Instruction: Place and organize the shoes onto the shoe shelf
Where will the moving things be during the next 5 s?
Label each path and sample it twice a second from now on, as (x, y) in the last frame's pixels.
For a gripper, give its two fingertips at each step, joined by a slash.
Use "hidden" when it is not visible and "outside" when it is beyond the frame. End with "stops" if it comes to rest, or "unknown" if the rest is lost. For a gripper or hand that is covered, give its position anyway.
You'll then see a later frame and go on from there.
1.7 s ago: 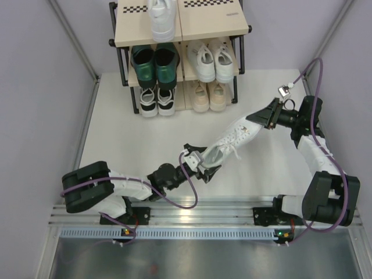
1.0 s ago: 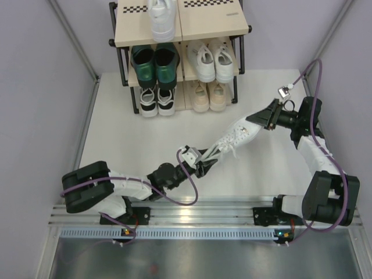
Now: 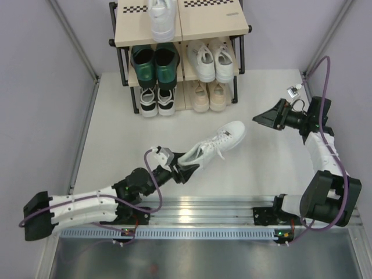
white lace-up sneaker: (213, 145) (210, 149) (207, 153) (204, 157) (209, 161) (212, 164) (215, 165) (216, 165) (216, 164) (221, 164) (219, 159)
left gripper: (187, 154)/(199, 166) (186, 155)/(198, 165) (185, 156)/(196, 163) (184, 156)/(195, 162) (188, 165)/(197, 171) (193, 170)/(201, 177) (196, 172)/(205, 182) (199, 167)/(209, 176) (201, 167)/(208, 172) (203, 166)/(209, 171) (200, 160)/(204, 166)
right gripper: (252, 119)/(256, 121) (240, 125)/(248, 128) (228, 131)/(240, 134) (216, 138)/(232, 140) (208, 147)/(220, 149) (204, 156)/(215, 155) (209, 159)/(223, 156) (219, 150)/(234, 150) (224, 146)/(240, 147) (228, 144)/(244, 146) (234, 141)/(251, 144)

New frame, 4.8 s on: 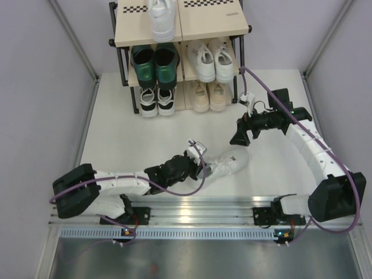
white lace-up sneaker: (224, 164) (210, 147) (198, 128) (197, 67) (166, 15) (125, 12) (114, 12) (126, 14) (130, 15) stops
left gripper: (205, 165)/(210, 170) (191, 149)/(192, 156) (177, 131)/(174, 140) (173, 75)/(170, 86) (148, 8)/(149, 21) (114, 4)/(118, 13) (105, 3)/(110, 12) (117, 4)/(121, 14) (123, 3)/(128, 11) (126, 2)/(132, 9) (119, 2)/(125, 8)
right gripper: (230, 143)/(247, 145) (243, 136)/(260, 140) (255, 129)/(272, 135) (254, 137)/(272, 143) (256, 139)/(275, 145) (257, 142)/(277, 149) stops

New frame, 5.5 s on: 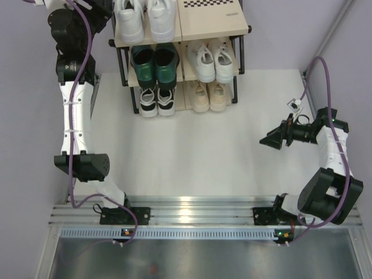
left gripper: (108, 1)/(113, 8) (113, 1)/(116, 6) (116, 2)/(119, 6) (121, 1)/(123, 5) (121, 0)/(123, 4) (134, 6)/(133, 20) (180, 29)/(185, 45) (202, 33)/(210, 45) (192, 23)/(201, 34) (183, 19)/(199, 31) (152, 83)/(155, 103)
right gripper: (259, 142)/(280, 149) (259, 142)/(280, 149) (259, 142)/(280, 149) (259, 142)/(280, 149) (259, 142)/(280, 149) (260, 142)/(280, 149) (260, 142)/(280, 149) (260, 142)/(280, 149) (260, 142)/(280, 149) (260, 142)/(280, 149) (271, 137)/(285, 146)

